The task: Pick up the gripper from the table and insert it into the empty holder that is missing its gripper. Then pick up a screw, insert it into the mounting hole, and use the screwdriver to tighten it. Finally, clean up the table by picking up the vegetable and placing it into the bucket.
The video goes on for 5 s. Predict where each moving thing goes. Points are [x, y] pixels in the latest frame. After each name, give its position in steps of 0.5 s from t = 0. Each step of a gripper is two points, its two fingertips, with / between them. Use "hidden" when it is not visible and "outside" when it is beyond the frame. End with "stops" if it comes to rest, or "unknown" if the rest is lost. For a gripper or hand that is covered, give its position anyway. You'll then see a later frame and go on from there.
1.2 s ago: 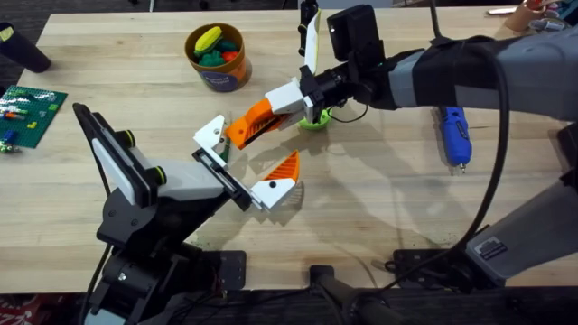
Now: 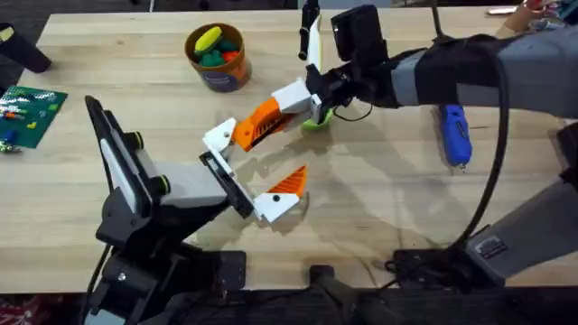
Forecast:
orange gripper finger: [252, 130] [248, 130] [244, 130] [243, 132] [243, 136] [242, 135] [242, 137] [252, 144] [259, 149] stops
left gripper: [271, 122]/[306, 164] [266, 119]/[303, 159] [262, 116]/[299, 154] [263, 117]/[299, 154] [269, 122]/[303, 162] [268, 121]/[302, 161] [269, 125]/[303, 163] [280, 135]/[309, 177] [288, 142]/[314, 188] stops
right gripper: [249, 123]/[253, 135] [244, 124]/[248, 136] [239, 125]/[244, 136] [238, 126]/[242, 138] [233, 130]/[239, 144] [231, 128]/[240, 146] [233, 121]/[249, 152] [251, 119]/[265, 147] [275, 122]/[284, 146] [282, 131]/[287, 149] [266, 132]/[273, 147]

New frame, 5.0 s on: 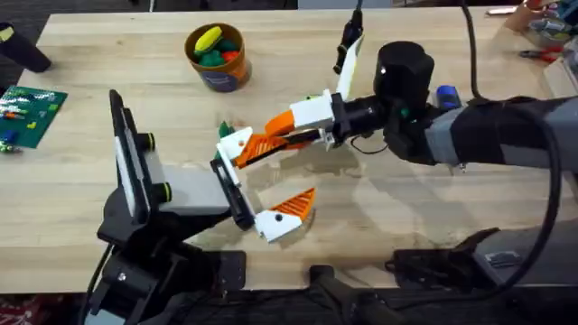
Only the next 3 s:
right gripper: [266, 132]/[273, 147] [264, 139]/[269, 147] [262, 138]/[267, 146] [259, 136]/[264, 144] [256, 134]/[261, 142] [254, 134]/[260, 143] [253, 133]/[260, 149]

